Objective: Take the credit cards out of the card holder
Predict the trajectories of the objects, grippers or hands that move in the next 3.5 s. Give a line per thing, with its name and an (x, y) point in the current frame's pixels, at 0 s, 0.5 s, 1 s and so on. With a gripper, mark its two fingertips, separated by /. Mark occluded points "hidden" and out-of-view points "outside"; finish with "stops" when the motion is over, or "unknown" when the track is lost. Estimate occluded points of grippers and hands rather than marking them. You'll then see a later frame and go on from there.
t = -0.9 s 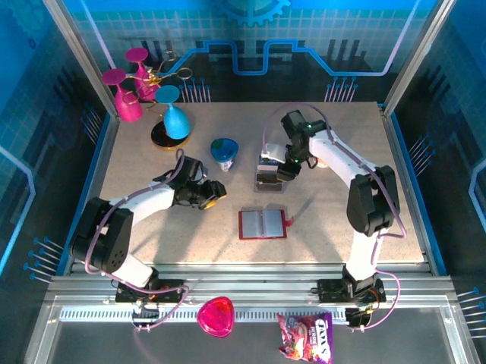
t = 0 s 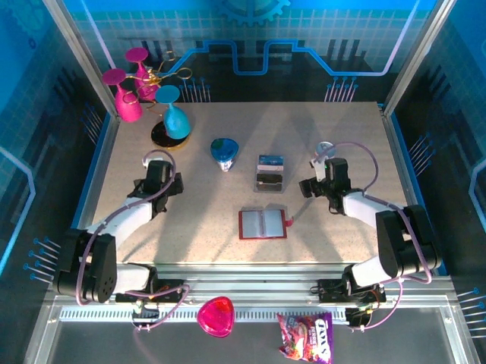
robot's left gripper: (146, 183)/(173, 179) (146, 173)/(171, 168) (156, 172)/(180, 170) (160, 170)/(185, 170) stops
robot's right gripper: (305, 182)/(330, 174) (312, 174)/(337, 170) stops

